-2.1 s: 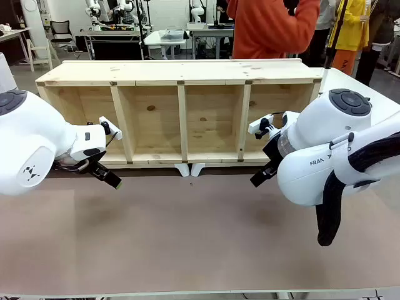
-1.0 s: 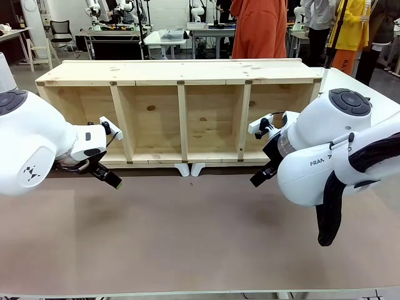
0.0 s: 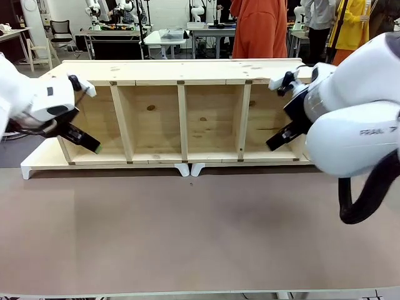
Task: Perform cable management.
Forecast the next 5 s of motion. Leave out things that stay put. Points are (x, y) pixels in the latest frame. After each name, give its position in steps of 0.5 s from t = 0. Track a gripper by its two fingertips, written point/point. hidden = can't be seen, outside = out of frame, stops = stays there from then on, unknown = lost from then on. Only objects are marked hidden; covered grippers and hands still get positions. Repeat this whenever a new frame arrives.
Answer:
black power cable with plug: hidden (347, 101) (347, 101) (346, 101) (341, 101) (264, 78) (187, 55) hidden hidden hidden hidden
robot's left gripper: (99, 150)/(75, 136) (64, 119)/(34, 104) (27, 92)/outside (23, 93)/outside stops
robot's right gripper: (294, 131)/(270, 146) (330, 91)/(299, 108) (350, 77)/(314, 94) stops

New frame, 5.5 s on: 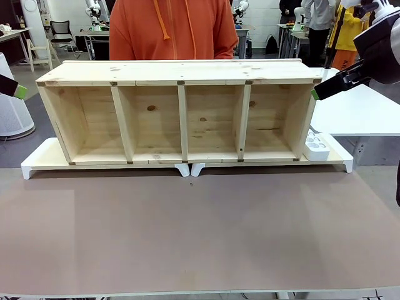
black power cable with plug: hidden hidden (149, 176) (149, 186) (150, 189) (151, 190) stops
robot's right gripper: (351, 78)/(315, 94) (351, 78)/(315, 94) (351, 78)/(315, 94) (351, 78)/(315, 94) (351, 78)/(315, 94) (351, 78)/(315, 94) (351, 78)/(315, 94) (351, 78)/(315, 94) (325, 81)/(292, 100) (268, 99)/(242, 118) (224, 115)/(200, 132)

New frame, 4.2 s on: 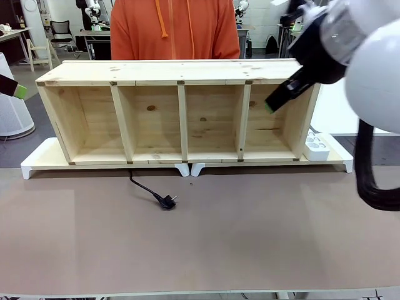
robot's right gripper: (300, 87)/(270, 107) (248, 107)/(223, 125) (210, 124)/(186, 141) (195, 138)/(172, 155) (192, 139)/(170, 157) (192, 139)/(169, 157) (170, 158)/(150, 175) (167, 169)/(148, 185) (166, 180)/(150, 196) (165, 184)/(150, 200) (168, 187)/(153, 202)

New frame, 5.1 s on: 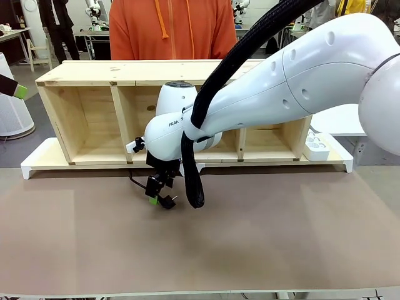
black power cable with plug: (153, 192) (153, 192) (154, 192) (154, 192) (155, 191) (156, 191) (156, 191) (155, 190) (157, 188) (169, 186) (184, 184)
robot's right gripper: (168, 188)/(153, 203) (165, 192)/(153, 205) (163, 195)/(155, 202) (160, 199)/(158, 200) (161, 199)/(158, 201) (161, 199)/(158, 202) (161, 199)/(158, 202) (160, 198)/(157, 201) (160, 195)/(157, 198) (175, 195)/(171, 199) (195, 192)/(192, 196)

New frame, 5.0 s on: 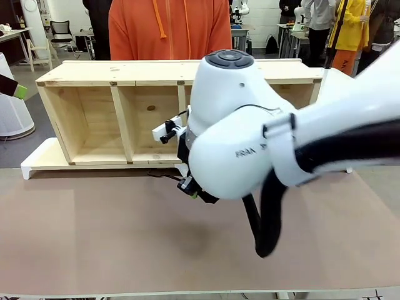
black power cable with plug: (184, 184) (201, 183) (211, 182) (212, 181) (213, 181) (232, 162) (256, 138) (276, 129) (286, 132) (286, 135) (284, 136)
robot's right gripper: (195, 192)/(192, 196) (222, 192)/(217, 196) (228, 188)/(222, 191) (227, 187)/(221, 190) (227, 187)/(221, 190) (255, 157)/(249, 160) (305, 127)/(298, 127) (341, 113)/(334, 113) (364, 112)/(357, 111) (363, 118)/(356, 116) (361, 118)/(355, 116)

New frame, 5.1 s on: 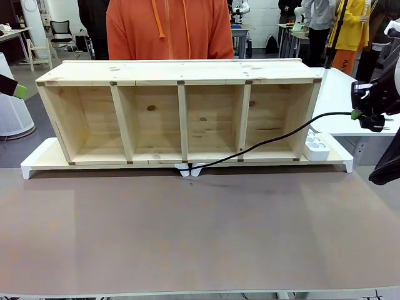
black power cable with plug: (284, 136) (284, 136) (288, 132) (286, 123) (279, 121) (277, 130) (276, 139) stops
robot's right gripper: (361, 118)/(354, 116) (361, 118)/(354, 116) (371, 111)/(364, 109) (366, 95)/(359, 94) (354, 85)/(348, 85) (346, 89)/(341, 89) (341, 91)/(335, 91) stops

